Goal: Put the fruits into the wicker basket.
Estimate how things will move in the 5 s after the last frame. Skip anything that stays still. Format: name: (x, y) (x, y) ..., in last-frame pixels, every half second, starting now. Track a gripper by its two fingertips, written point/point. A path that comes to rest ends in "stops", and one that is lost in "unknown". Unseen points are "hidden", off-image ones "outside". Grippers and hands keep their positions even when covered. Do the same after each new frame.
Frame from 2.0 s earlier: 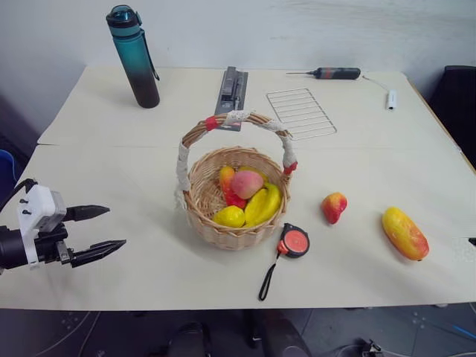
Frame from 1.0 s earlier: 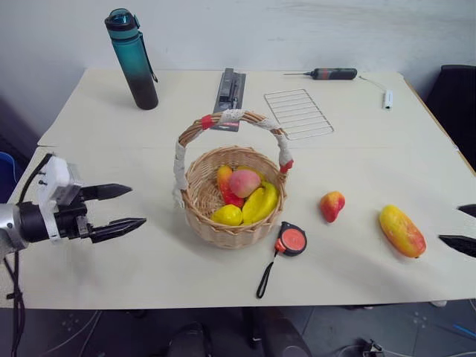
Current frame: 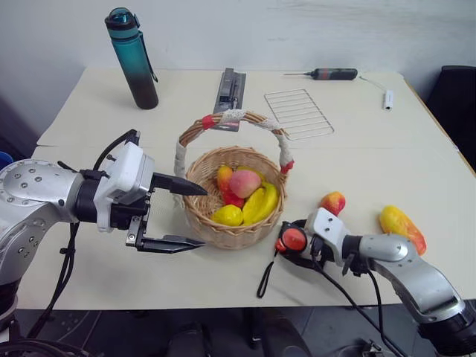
orange and black tape measure: (293, 240) (367, 207) (458, 184) (440, 217) (440, 217) (440, 217) hidden hidden (443, 219) (454, 231) (440, 219)
small red-yellow pear: (332, 207) (332, 207) (331, 206) (327, 203) (327, 203) (327, 203) (333, 192) (306, 181) (231, 198) (245, 199) (238, 196)
left gripper: (208, 193)/(206, 244) (224, 183)/(224, 235) (237, 173)/(239, 227) (237, 171)/(240, 226) (228, 169)/(231, 222) (231, 161)/(234, 215) (225, 158)/(230, 210) (219, 156)/(224, 207) (222, 170)/(227, 222) (234, 162)/(237, 216) (247, 173)/(245, 228)
right gripper: (283, 225)/(279, 251) (356, 192)/(348, 214) (448, 173)/(436, 186) (439, 205)/(425, 214) (414, 162)/(382, 176) (355, 188)/(324, 191) (345, 182)/(323, 190) (306, 170)/(291, 187) (231, 176)/(222, 201) (346, 170)/(335, 198) (446, 230)/(422, 242)

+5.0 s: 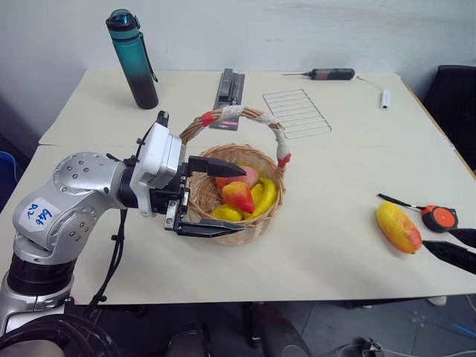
small red-yellow pear: (238, 196) (242, 197) (240, 196) (237, 195) (234, 194) (228, 192) (227, 196) (229, 196) (229, 196) (233, 195) (263, 182)
large yellow-red mango: (399, 228) (404, 232) (354, 213) (287, 188) (220, 163) (257, 198) (258, 200) (261, 201) (262, 201) (267, 200) (293, 185)
wicker basket with handle: (233, 185) (237, 187) (236, 184) (235, 181) (234, 178) (254, 184) (255, 187) (259, 187) (260, 187) (266, 187) (296, 175)
left gripper: (247, 173)/(245, 228) (248, 170)/(250, 226) (233, 161)/(238, 215) (216, 150)/(223, 201) (199, 138)/(209, 187) (213, 146)/(219, 196) (222, 144)/(225, 194) (223, 149)/(225, 198) (213, 151)/(215, 203) (215, 144)/(219, 196) (218, 141)/(223, 193)
right gripper: (446, 230)/(422, 242) (416, 211)/(390, 222) (353, 194)/(330, 212) (285, 169)/(266, 196) (217, 145)/(202, 181) (245, 158)/(238, 192) (245, 170)/(238, 205) (294, 183)/(289, 217) (339, 166)/(320, 189) (320, 164)/(306, 176) (342, 160)/(334, 166)

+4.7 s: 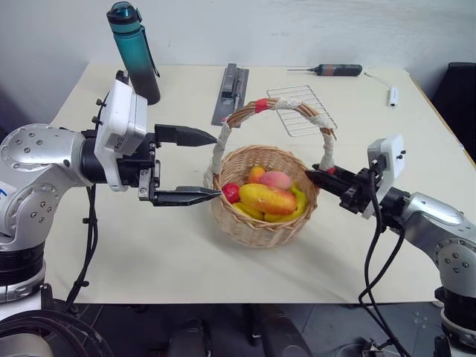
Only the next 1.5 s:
small red-yellow pear: (234, 194) (283, 173) (331, 152) (361, 140)
large yellow-red mango: (269, 199) (309, 177) (350, 155) (376, 141)
wicker basket with handle: (267, 184) (315, 168) (364, 152) (393, 142)
right gripper: (312, 165)/(304, 172) (362, 156)/(353, 162) (412, 147)/(403, 151) (444, 145)/(431, 148)

